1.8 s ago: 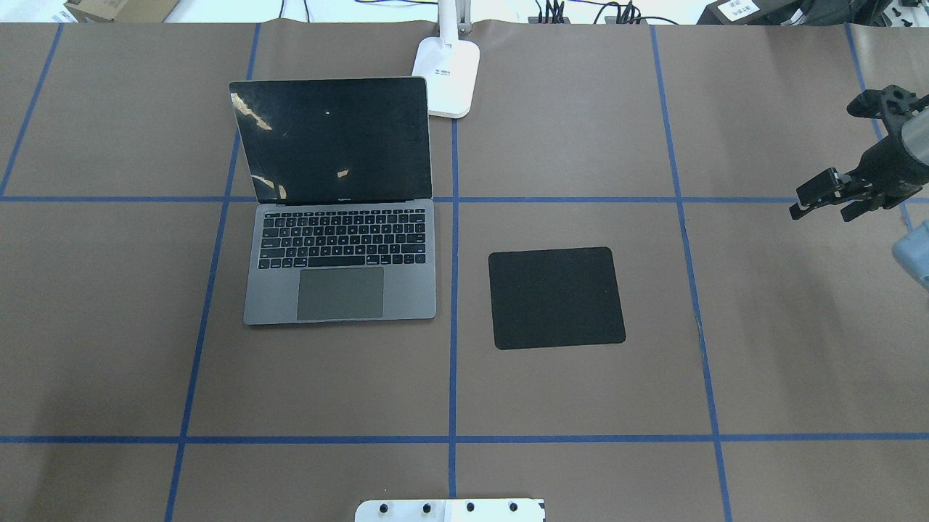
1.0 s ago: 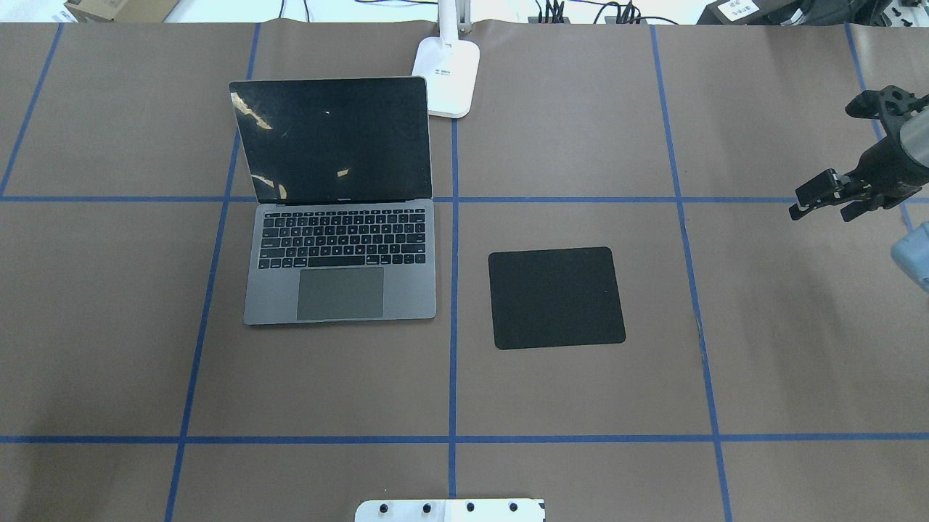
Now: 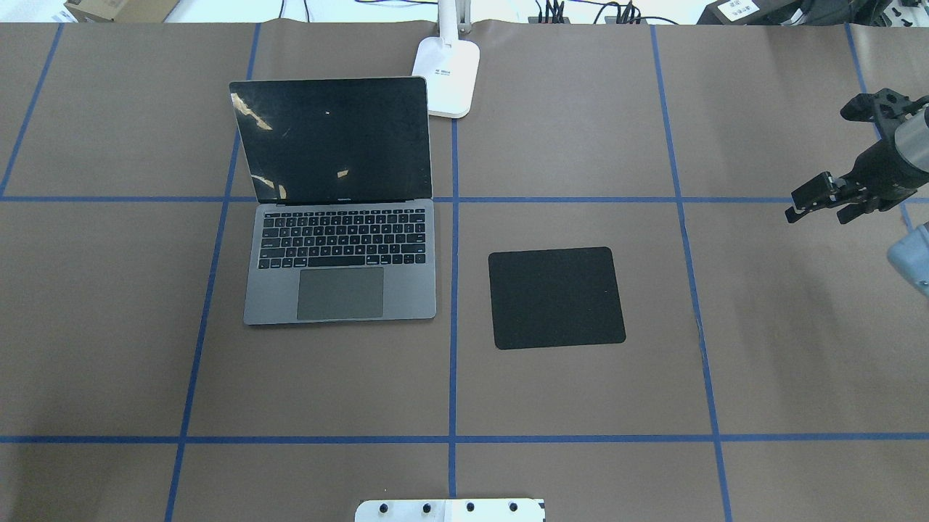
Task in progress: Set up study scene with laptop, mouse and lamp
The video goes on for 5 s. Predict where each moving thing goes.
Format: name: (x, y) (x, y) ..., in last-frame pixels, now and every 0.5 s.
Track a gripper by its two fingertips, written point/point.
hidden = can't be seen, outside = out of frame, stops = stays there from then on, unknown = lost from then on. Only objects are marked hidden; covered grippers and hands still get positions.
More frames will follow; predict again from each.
white computer mouse: hidden hidden hidden hidden hidden hidden (420, 393) (490, 353) (546, 315) (547, 300) (542, 294)
robot's left gripper: outside outside outside outside outside (246, 475)/(286, 455) (375, 408)/(414, 388) (471, 355)/(508, 339) (529, 314)/(565, 305) (526, 299)/(560, 294) (527, 293)/(562, 292)

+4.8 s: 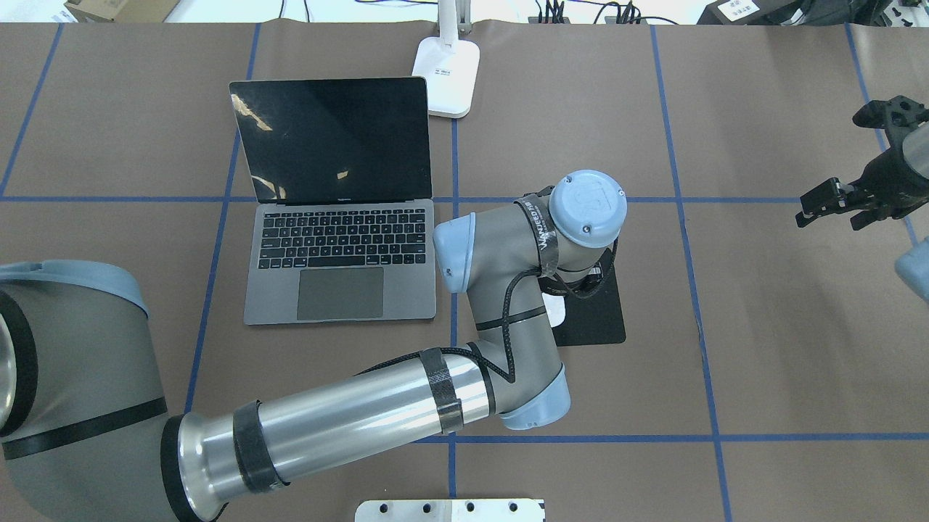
robot's left gripper: (525, 295)/(559, 291) (530, 292)/(564, 293) (525, 295)/(565, 297) (520, 288)/(574, 290) (486, 249)/(542, 248) (335, 224)/(394, 228) (72, 195)/(135, 207) outside outside outside outside
robot's right gripper: (800, 223)/(852, 225) (800, 223)/(852, 226) (800, 223)/(852, 226) (801, 223)/(853, 226) (807, 216)/(860, 219) (824, 209)/(878, 214) (854, 204)/(911, 208) (883, 204)/outside (918, 209)/outside outside outside

